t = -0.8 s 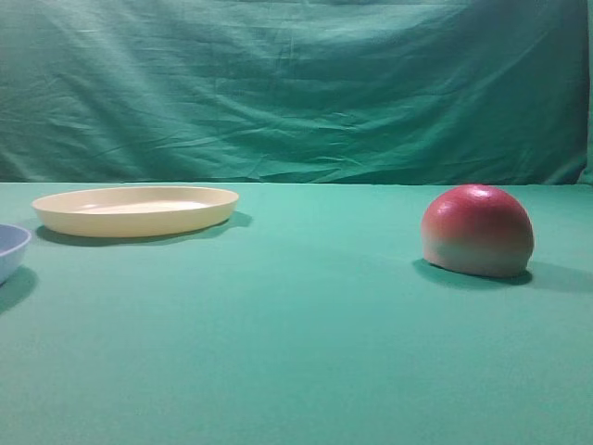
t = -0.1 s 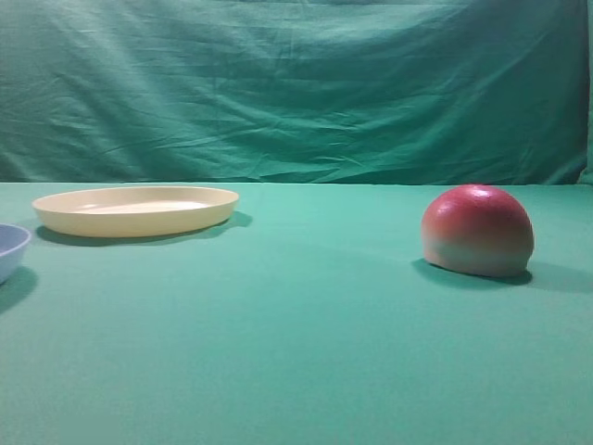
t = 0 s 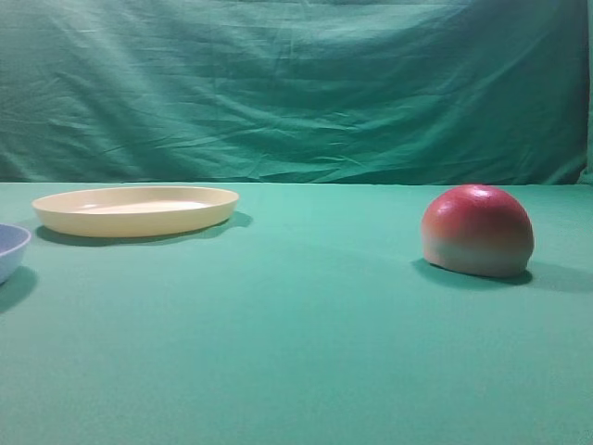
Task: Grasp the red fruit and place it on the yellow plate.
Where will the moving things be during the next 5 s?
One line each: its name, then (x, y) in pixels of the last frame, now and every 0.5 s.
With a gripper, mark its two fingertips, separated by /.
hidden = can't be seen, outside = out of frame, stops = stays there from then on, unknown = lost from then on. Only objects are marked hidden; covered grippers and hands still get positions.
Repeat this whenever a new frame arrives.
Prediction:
red fruit: (477, 230) (477, 230) (477, 230) (477, 230) (477, 230) (477, 230) (480, 230) (486, 229) (490, 228) (367, 66) (206, 82)
black robot gripper: outside outside outside outside outside outside (460, 150)/(501, 145) (449, 212)/(522, 191) (443, 258)/(535, 224) (332, 87)/(408, 64) (171, 97)/(238, 83)

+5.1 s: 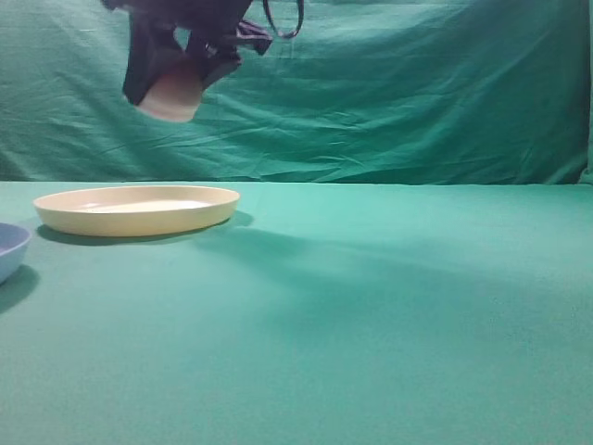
red fruit: (167, 88) (151, 148) (144, 192) stops
black robot gripper: (132, 101)/(197, 89) (108, 162)/(185, 153) (124, 75)/(175, 75) outside outside outside outside outside outside outside outside

